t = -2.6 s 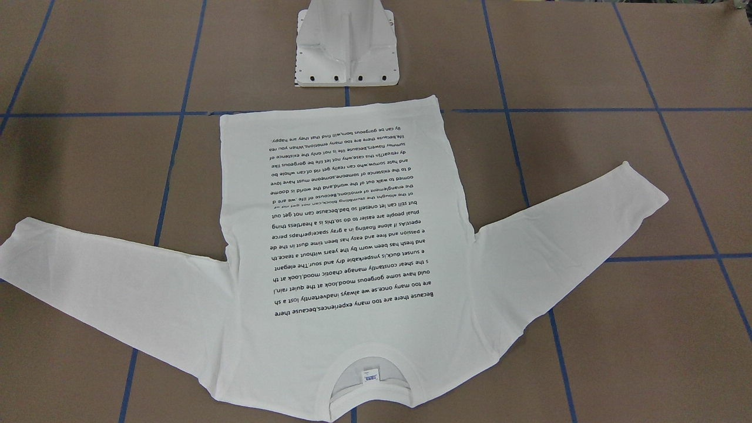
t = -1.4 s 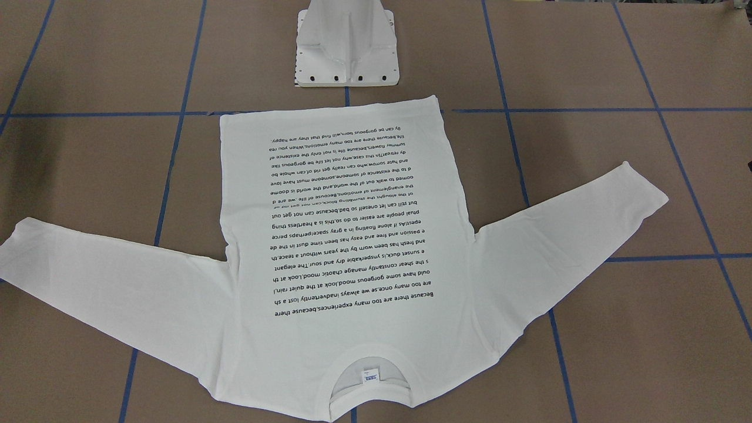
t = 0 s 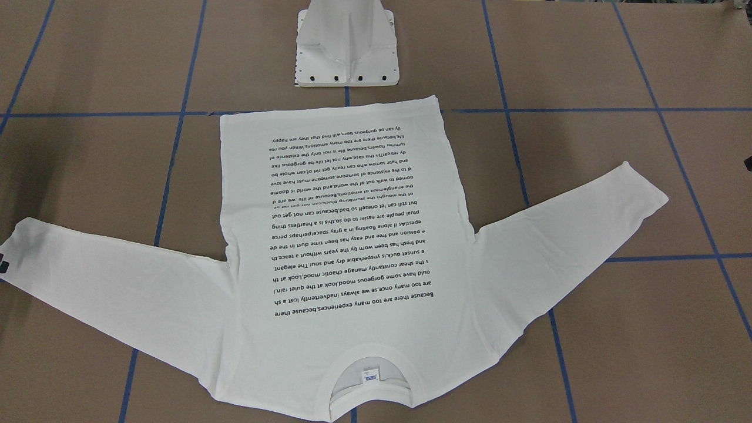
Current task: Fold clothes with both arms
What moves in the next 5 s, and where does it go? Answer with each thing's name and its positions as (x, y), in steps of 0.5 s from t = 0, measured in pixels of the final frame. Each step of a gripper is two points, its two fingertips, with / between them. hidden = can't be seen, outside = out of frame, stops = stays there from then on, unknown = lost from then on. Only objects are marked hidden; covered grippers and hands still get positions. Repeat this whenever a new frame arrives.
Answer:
white long-sleeve shirt with text: (336, 264) (336, 264) (336, 264) (337, 264) (338, 264) (339, 264) (354, 263) (368, 262) (382, 261) stops
robot's right gripper: (6, 268)/outside (4, 268)/outside outside outside outside (30, 257)/(30, 257) (152, 254)/(151, 254) (312, 252)/(312, 252) (433, 227)/(432, 227) (464, 221)/(463, 221) (462, 227)/(462, 227)

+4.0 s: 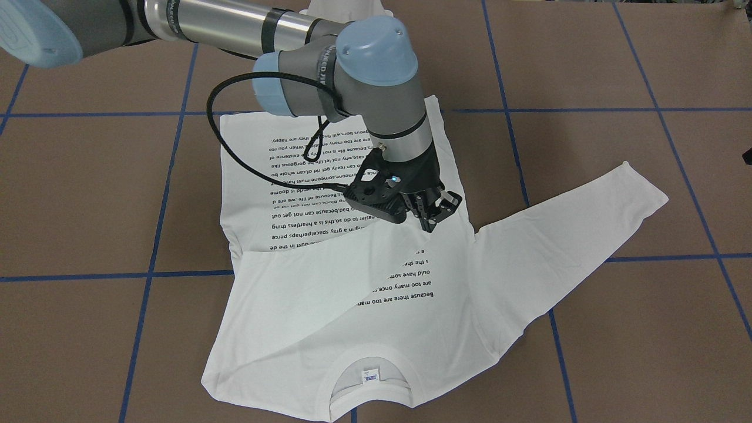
robot's left gripper: outside/(747, 162) outside/(746, 157) outside/(745, 157) outside/(733, 162) (748, 193)/(707, 184) (710, 202)/(677, 197) (683, 199)/(655, 195) (671, 197)/(647, 194) (667, 196)/(649, 193) (657, 195)/(656, 195) (632, 201)/(632, 200)
robot's right gripper: (429, 229)/(428, 228) (464, 221)/(463, 220) (463, 227)/(462, 227) (478, 229)/(455, 221) (462, 237)/(421, 222) (367, 255)/(333, 237) (339, 256)/(306, 239) (337, 256)/(303, 239) (336, 257)/(303, 239) (336, 257)/(303, 239) (306, 263)/(273, 245)

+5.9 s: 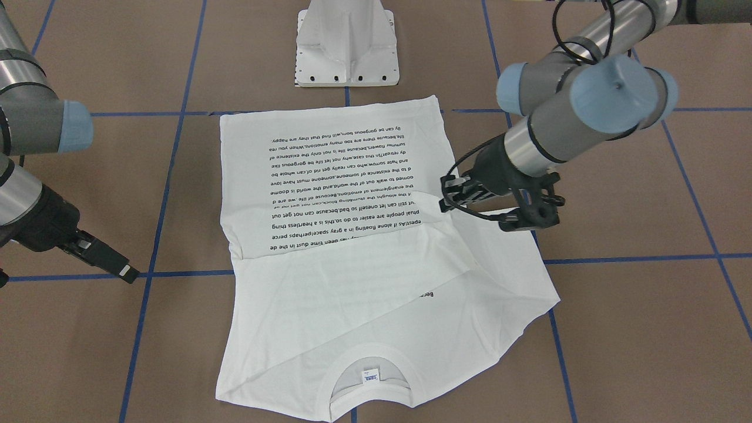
white long-sleeve shirt with text: (363, 263) (358, 262) (353, 262) stops
robot's left gripper: (440, 209)/(439, 209) (300, 221)/(299, 221) (235, 213)/(235, 213) (233, 213)/(232, 213) (252, 213)/(220, 215) (314, 206)/(283, 207) (364, 192)/(335, 190) (370, 189)/(341, 187) (372, 190)/(343, 188) (374, 190)/(345, 188) (383, 185)/(355, 183)
robot's right gripper: (135, 278)/(104, 262) (104, 271)/(75, 256) (99, 267)/(70, 253) (97, 267)/(68, 252) (105, 258)/(76, 244) (166, 184)/(137, 175) (230, 134)/(204, 125) (238, 121)/(215, 110) stops

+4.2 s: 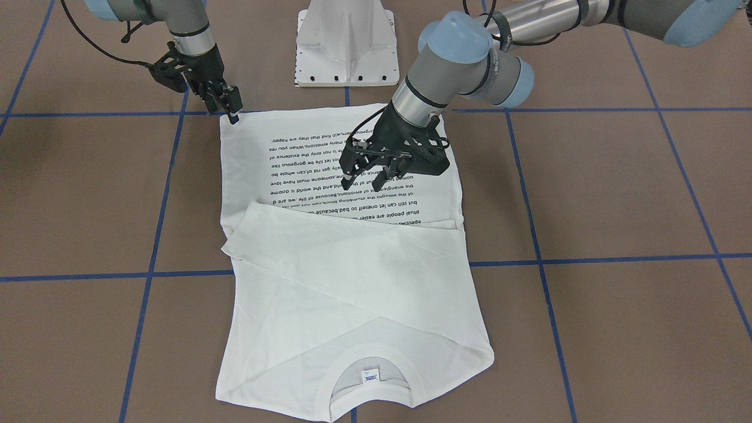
white long-sleeve shirt with text: (348, 261) (348, 261) (348, 261) (348, 261) (348, 261) (347, 259) (344, 253) (341, 247) stops
robot's left gripper: (373, 190)/(344, 188) (377, 189)/(349, 187) (386, 182)/(358, 179) (390, 177)/(362, 174) (394, 178)/(366, 175) (407, 162)/(381, 159) (427, 126)/(403, 127) (449, 116)/(426, 120) (448, 105)/(425, 110) (446, 97)/(425, 103) (444, 93)/(427, 98)
robot's right gripper: (235, 123)/(215, 113) (234, 124)/(216, 115) (233, 125)/(216, 116) (232, 125)/(218, 117) (228, 121)/(227, 120) (232, 111)/(231, 111) (234, 92)/(233, 92) (233, 86)/(232, 85) stops

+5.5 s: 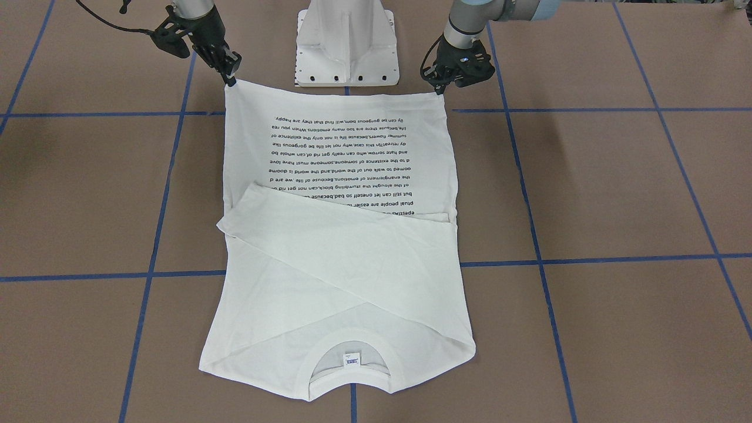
white long-sleeve shirt with text: (340, 244) (341, 238) (343, 231) (344, 225) (345, 244) (346, 263) (347, 275) (348, 279) stops
robot's left gripper: (437, 94)/(437, 94) (437, 76)/(437, 76) (439, 38)/(438, 38) (435, 70)/(434, 70) (450, 165)/(450, 165) (464, 234)/(464, 234) (472, 286)/(472, 286) (480, 311)/(480, 311) (484, 316)/(483, 316) (490, 319)/(490, 319) (517, 325)/(501, 330)
robot's right gripper: (233, 86)/(232, 85) (234, 83)/(233, 83) (234, 71)/(233, 70) (224, 90)/(223, 89) (220, 169)/(219, 168) (209, 239)/(208, 239) (209, 300)/(208, 299) (218, 326)/(218, 325) (223, 334)/(222, 333) (223, 336)/(222, 335) (224, 349)/(202, 330)

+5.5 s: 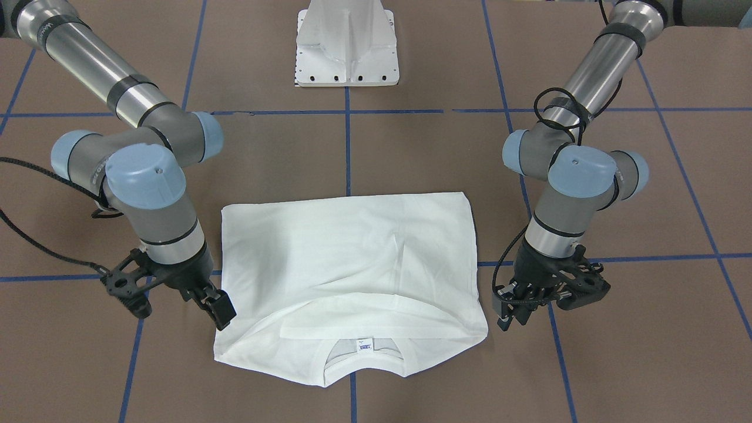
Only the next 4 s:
white long-sleeve shirt with text: (349, 284) (349, 284) (349, 284) (349, 284) (342, 267) (326, 228) (310, 188) (300, 165) (299, 163)
robot's left gripper: (518, 322)/(500, 327) (518, 320)/(501, 325) (518, 320)/(501, 325) (518, 320)/(501, 325) (516, 317)/(498, 322) (498, 276)/(482, 278) (477, 240)/(462, 243) (448, 197)/(432, 200) (429, 154)/(408, 161)
robot's right gripper: (228, 299)/(200, 273) (239, 235)/(218, 212) (241, 227)/(221, 204) (237, 224)/(224, 209) (234, 196)/(233, 196) (261, 125)/(260, 125) (266, 66)/(265, 65) (269, 49)/(258, 41) (278, 94)/(256, 74)

